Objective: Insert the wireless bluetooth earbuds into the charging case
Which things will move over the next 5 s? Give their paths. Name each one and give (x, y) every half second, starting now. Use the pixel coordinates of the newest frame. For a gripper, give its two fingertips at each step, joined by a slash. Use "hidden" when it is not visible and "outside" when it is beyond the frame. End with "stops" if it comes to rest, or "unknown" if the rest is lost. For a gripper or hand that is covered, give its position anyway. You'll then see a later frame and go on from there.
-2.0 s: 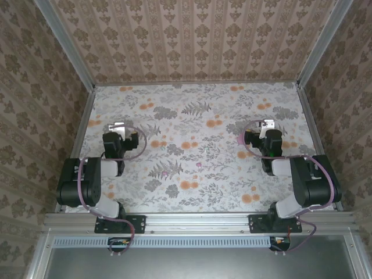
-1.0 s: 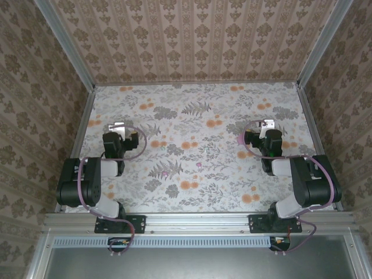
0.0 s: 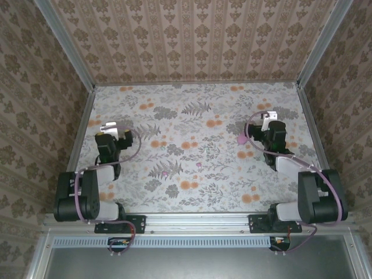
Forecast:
pink charging case: (242, 139) (242, 139) (242, 139) (242, 139) (242, 139) (242, 139) (241, 139) (242, 140) (239, 142) (231, 145) hidden
robot's left gripper: (105, 132)/(126, 130) (93, 125)/(114, 117) (126, 118)/(144, 114) (145, 120)/(163, 119) (142, 121)/(161, 119) (140, 123)/(160, 121) stops
robot's right gripper: (249, 123)/(270, 123) (252, 123)/(272, 128) (243, 120)/(258, 124) (237, 117)/(248, 121) (239, 124)/(251, 128) (235, 132)/(247, 135) (234, 135)/(249, 138) (237, 140)/(248, 142) (233, 142)/(242, 142) (222, 150)/(232, 146) (222, 150)/(231, 147)

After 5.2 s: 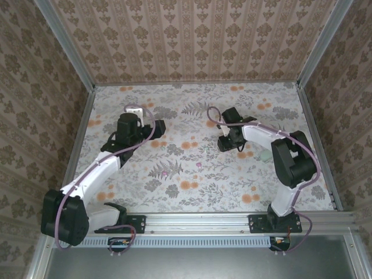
pink charging case: hidden (215, 128) (213, 126) (211, 125) (208, 122) (203, 115) (198, 109) (197, 105) stops
robot's left gripper: (143, 125)/(161, 123) (165, 115)/(180, 114) (193, 118)/(206, 120) (197, 121)/(208, 123) (203, 122)/(208, 123) (201, 119)/(204, 119) (191, 107)/(193, 105) (193, 106)/(195, 103) stops
robot's right gripper: (222, 148)/(229, 145) (212, 134)/(217, 128) (204, 135)/(208, 127) (204, 131)/(208, 124) (204, 129)/(208, 121) (203, 129)/(211, 117) (208, 122)/(217, 108) (198, 113)/(205, 98) (197, 113)/(202, 101) stops

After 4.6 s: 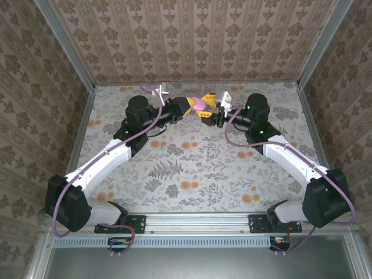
pink charging case: (197, 104) (197, 105) (196, 105) (195, 109) (195, 114) (194, 117) (194, 117) (194, 117) (194, 116) (194, 117) (192, 114)
robot's left gripper: (193, 104)/(194, 102) (193, 104)/(194, 102) (175, 103)/(183, 103) (178, 114)/(185, 127) (186, 115)/(190, 128) (189, 115)/(192, 127) (191, 116)/(194, 125) (192, 115)/(194, 125) (193, 116)/(195, 124) (193, 117)/(195, 123) (188, 113)/(191, 119)
robot's right gripper: (197, 111)/(201, 100) (197, 110)/(200, 102) (198, 110)/(199, 103) (198, 117)/(198, 112) (198, 120)/(198, 114) (197, 122)/(197, 116) (197, 123)/(196, 117) (197, 123)/(196, 117) (196, 122)/(196, 116) (196, 125)/(196, 114) (200, 118)/(202, 108)

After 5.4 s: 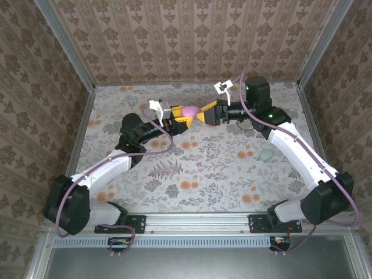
robot's right gripper: (198, 115)/(201, 111) (195, 116)/(199, 113) (193, 108)/(198, 106) (195, 101)/(201, 100) (201, 107)/(207, 102) (197, 118)/(202, 113) (194, 115)/(199, 112) (193, 107)/(197, 105) (192, 105)/(198, 104) (193, 106)/(198, 105) (193, 108)/(198, 109)

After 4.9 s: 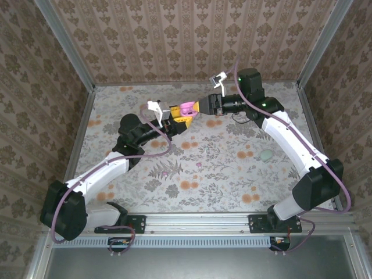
pink charging case: (188, 109) (188, 108) (188, 106) (187, 105) (187, 105) (187, 104) (187, 104) (188, 107) (188, 109) (177, 110) (170, 117)
robot's left gripper: (187, 111)/(191, 117) (188, 109)/(191, 115) (187, 107)/(191, 113) (186, 104)/(192, 113) (187, 104)/(193, 112) (188, 103)/(192, 110) (188, 105)/(193, 111) (190, 109)/(194, 115) (191, 111)/(194, 117) (178, 113)/(183, 119) (170, 120)/(175, 126)
robot's right gripper: (194, 107)/(198, 108) (191, 108)/(194, 110) (190, 107)/(192, 109) (190, 105)/(191, 107) (190, 104)/(190, 106) (190, 103)/(190, 105) (191, 104)/(192, 108) (193, 105)/(196, 111) (193, 105)/(196, 111) (210, 110)/(216, 111) (203, 152)/(208, 153)

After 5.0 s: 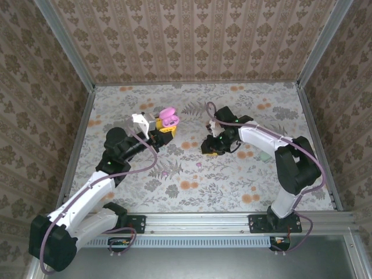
pink earbud: (199, 165) (199, 165) (199, 165) (202, 165) (211, 164) (217, 164) (219, 164) (219, 164) hidden hidden (216, 164)
robot's right gripper: (203, 153)/(208, 154) (197, 159)/(203, 159) (196, 162)/(202, 162) (195, 166)/(201, 165) (202, 164)/(205, 163) (218, 163)/(222, 164) (214, 162)/(221, 165) (216, 161)/(223, 164) (219, 162)/(224, 163) (217, 162)/(221, 164) (213, 163)/(219, 164)

